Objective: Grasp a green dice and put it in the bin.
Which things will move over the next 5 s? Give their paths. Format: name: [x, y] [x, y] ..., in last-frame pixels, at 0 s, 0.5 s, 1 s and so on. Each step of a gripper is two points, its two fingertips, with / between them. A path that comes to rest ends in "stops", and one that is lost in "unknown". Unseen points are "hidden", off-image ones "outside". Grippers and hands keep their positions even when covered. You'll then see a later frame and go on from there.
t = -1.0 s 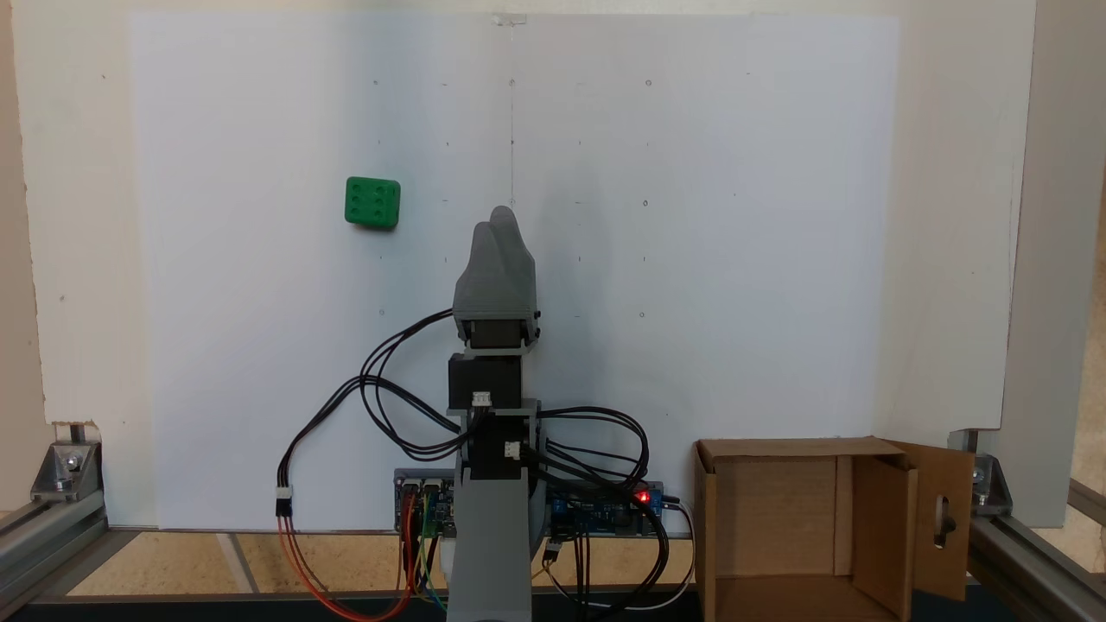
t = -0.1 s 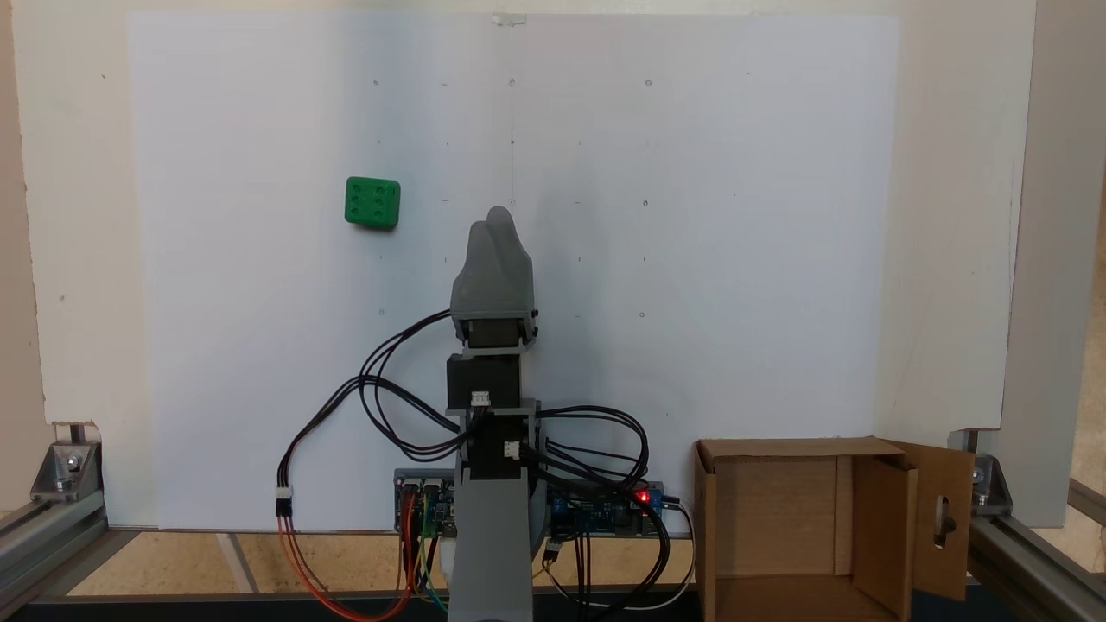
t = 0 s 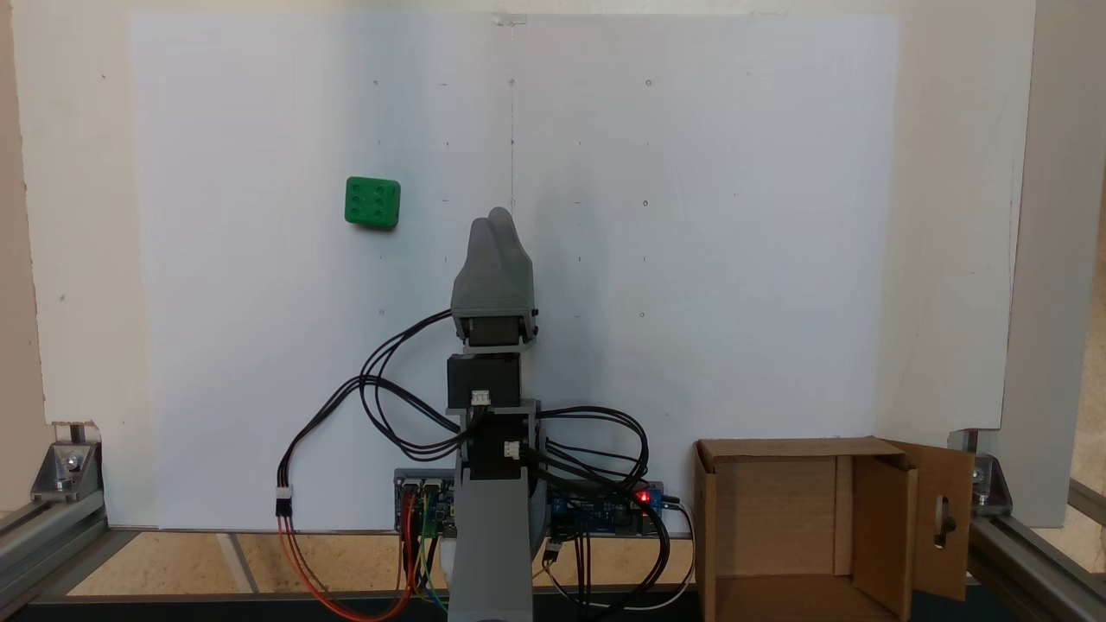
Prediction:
gripper: [480, 229]/[494, 230] [480, 227]/[494, 227] [456, 140]/[467, 163] [412, 177]/[414, 244] [436, 212]/[423, 286] [377, 151]/[373, 227] [369, 156]/[364, 230] [365, 157]/[362, 230] [374, 158]/[370, 229] [379, 157]/[375, 226] [380, 154]/[376, 221]

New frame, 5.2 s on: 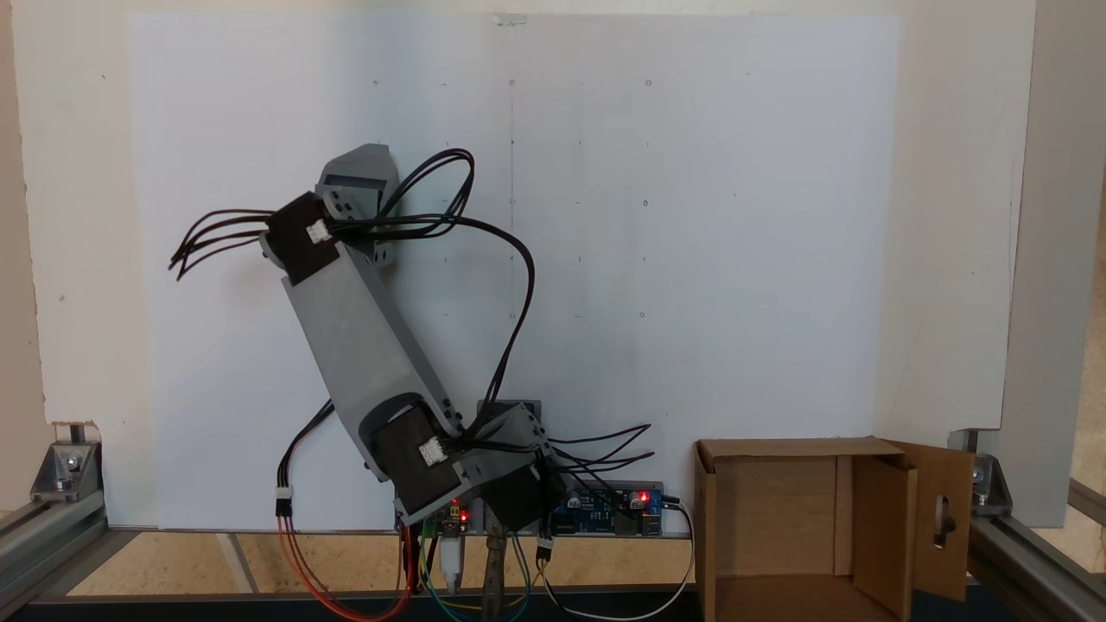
green dice: hidden hidden hidden hidden hidden [707, 313] [756, 394] [806, 476] [816, 492] stops
gripper: [381, 155]/[376, 222] [384, 156]/[379, 219] [388, 167]/[382, 219] [395, 179]/[388, 211] [435, 173]/[417, 208] [767, 298]/[724, 310] [867, 553]/[826, 548] [905, 563]/[823, 556] [886, 296]/[792, 317] [518, 189]/[511, 244] [517, 174]/[512, 209]

